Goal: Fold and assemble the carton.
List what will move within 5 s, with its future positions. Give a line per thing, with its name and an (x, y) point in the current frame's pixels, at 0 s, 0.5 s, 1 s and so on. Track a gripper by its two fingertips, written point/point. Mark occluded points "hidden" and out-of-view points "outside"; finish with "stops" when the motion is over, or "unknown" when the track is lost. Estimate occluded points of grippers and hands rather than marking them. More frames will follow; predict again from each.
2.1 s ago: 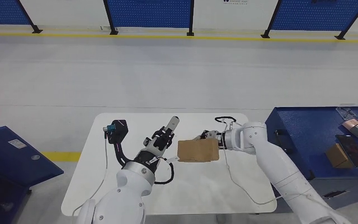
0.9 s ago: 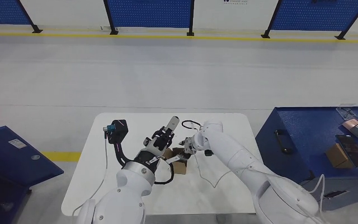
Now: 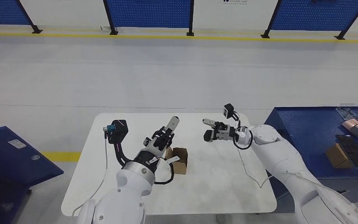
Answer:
brown cardboard carton: (178, 160) (178, 160) (178, 160) (178, 160) (178, 160) (181, 155) (184, 149) (187, 144) (181, 155) (179, 160) (179, 161)
robot's left gripper: (156, 139)/(178, 115) (161, 151)/(188, 131) (178, 177)/(203, 158) (169, 170)/(190, 149) (175, 164)/(183, 152) (178, 163)/(183, 155) (181, 157)/(181, 157) (183, 150)/(183, 149) (177, 158)/(177, 158) (158, 171)/(175, 151) (153, 180)/(175, 159)
robot's right gripper: (204, 118)/(204, 135) (204, 118)/(204, 135) (204, 118)/(204, 135) (204, 118)/(204, 135) (204, 118)/(204, 135) (204, 118)/(204, 135) (204, 118)/(204, 135) (201, 124)/(205, 141) (201, 130)/(211, 147) (201, 140)/(217, 156) (192, 148)/(214, 157)

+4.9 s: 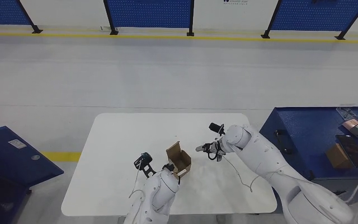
robot's left gripper: (152, 181)/(174, 159) (158, 177)/(180, 156) (160, 173)/(182, 151) (157, 174)/(179, 152) (150, 180)/(173, 160) (152, 178)/(174, 159) (152, 176)/(174, 158) (152, 175)/(174, 156) (153, 177)/(174, 158) (149, 169)/(170, 148) (141, 162)/(162, 141)
robot's right gripper: (195, 147)/(218, 156) (187, 150)/(208, 158) (187, 144)/(207, 154) (187, 144)/(207, 154) (186, 150)/(208, 156) (184, 152)/(207, 156) (182, 155)/(206, 158) (181, 155)/(205, 156) (181, 153)/(206, 154) (183, 145)/(207, 149) (197, 160)/(218, 160)

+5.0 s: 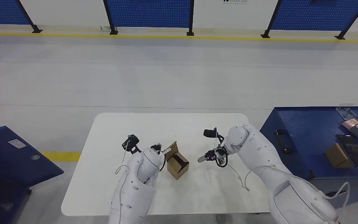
robot's left gripper: (141, 162)/(162, 141) (146, 167)/(168, 148) (151, 173)/(174, 156) (155, 175)/(179, 160) (155, 174)/(178, 158) (154, 175)/(178, 159) (154, 175)/(178, 159) (154, 176)/(178, 161) (155, 176)/(179, 159) stops
robot's right gripper: (197, 160)/(218, 160) (188, 167)/(211, 165) (188, 162)/(212, 161) (191, 161)/(215, 161) (191, 160)/(214, 162) (187, 162)/(210, 164) (185, 162)/(207, 163) (186, 160)/(208, 162) stops

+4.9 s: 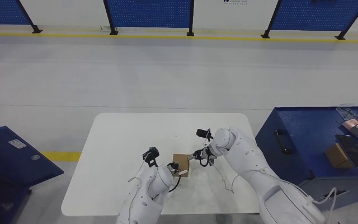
brown cardboard carton: (181, 165) (180, 165) (180, 166) (180, 166) (180, 166) (180, 166) (180, 166) (180, 166) (182, 164) (185, 160) (188, 156)
robot's left gripper: (157, 176)/(181, 160) (157, 176)/(181, 160) (157, 176)/(181, 160) (163, 171)/(191, 164) (154, 167)/(184, 160) (165, 168)/(195, 172) (166, 166)/(194, 170) (166, 166)/(194, 170) (171, 164)/(190, 166) (175, 163)/(194, 161) (180, 161)/(191, 153)
robot's right gripper: (186, 157)/(210, 161) (185, 160)/(208, 163) (186, 154)/(208, 160) (196, 137)/(209, 155) (196, 137)/(210, 155) (198, 135)/(210, 156) (198, 135)/(210, 156) (198, 135)/(210, 156) (198, 135)/(210, 156) (198, 135)/(210, 156) (206, 126)/(211, 150)

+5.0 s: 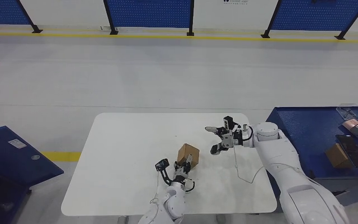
brown cardboard carton: (188, 156) (183, 156) (178, 157) (176, 157) stops
robot's left gripper: (180, 161)/(191, 153) (160, 168)/(173, 154) (159, 147)/(178, 143) (169, 142)/(169, 142) (185, 134)/(186, 134) (182, 143)/(182, 143) (181, 142)/(181, 142) (181, 140)/(182, 140) (183, 139)/(184, 139) (185, 139)/(185, 139) (183, 145)/(183, 145)
robot's right gripper: (206, 126)/(211, 150) (206, 126)/(211, 151) (209, 123)/(212, 149) (213, 120)/(213, 147) stops

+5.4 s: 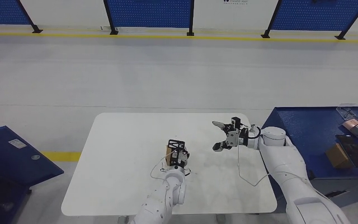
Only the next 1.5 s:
robot's left gripper: (182, 141)/(183, 141) (180, 142)/(180, 142) (179, 141)/(179, 141) (171, 135)/(171, 135)

